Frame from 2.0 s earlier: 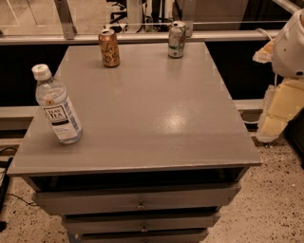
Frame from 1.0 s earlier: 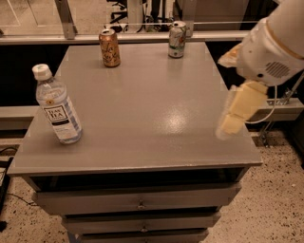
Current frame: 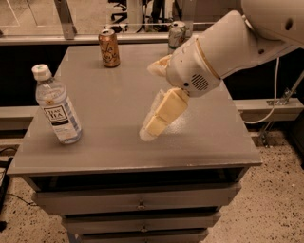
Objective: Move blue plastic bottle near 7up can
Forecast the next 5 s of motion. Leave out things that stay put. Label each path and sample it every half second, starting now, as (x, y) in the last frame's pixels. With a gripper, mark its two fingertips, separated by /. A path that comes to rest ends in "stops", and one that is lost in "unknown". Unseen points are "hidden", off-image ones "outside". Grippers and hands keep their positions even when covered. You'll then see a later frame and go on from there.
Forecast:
clear plastic tea bottle: (58, 106) (58, 106) (58, 106) (58, 106) (58, 106) (58, 106) (58, 106) (63, 105) (81, 96) (98, 87) (104, 82)
robot gripper: (145, 136)/(150, 69) (138, 134)/(144, 67) (116, 129)/(124, 63) (80, 126)/(93, 59) (45, 124)/(61, 56) (36, 125)/(53, 64) (32, 120)/(49, 74) (40, 108)/(52, 79) (59, 96)/(72, 70) (78, 84)/(92, 62) (85, 78)/(99, 57)

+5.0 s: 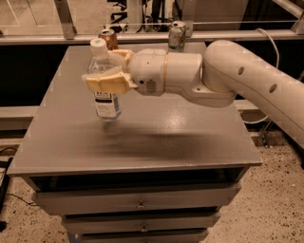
clear plastic tea bottle: (104, 82) (126, 51) (163, 19) (185, 4) (183, 4) (201, 5) (209, 15) (205, 18) (201, 22) (198, 21) (197, 23)
robot gripper: (85, 78)/(99, 57) (109, 49)/(123, 27) (147, 17)/(160, 5) (171, 0)/(183, 0) (169, 0)/(181, 0) (185, 1)/(198, 0) (194, 10)/(206, 0) (191, 13)/(204, 2) (187, 16)/(201, 5) (185, 15)/(199, 4) (183, 16)/(198, 5)

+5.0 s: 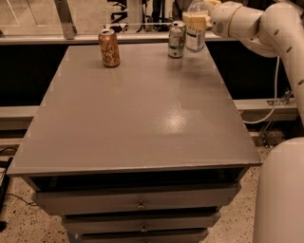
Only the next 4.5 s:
clear plastic tea bottle: (197, 23) (198, 27) (199, 31) (198, 33) (198, 35) stops
robot gripper: (183, 16)/(198, 5) (186, 20)/(199, 9) (187, 23)/(199, 13) (185, 26)/(199, 15) (183, 30)/(199, 17) (181, 39)/(218, 12) (184, 38)/(222, 11) (197, 33)/(235, 6) (220, 30)/(255, 2) (235, 27)/(268, 0)

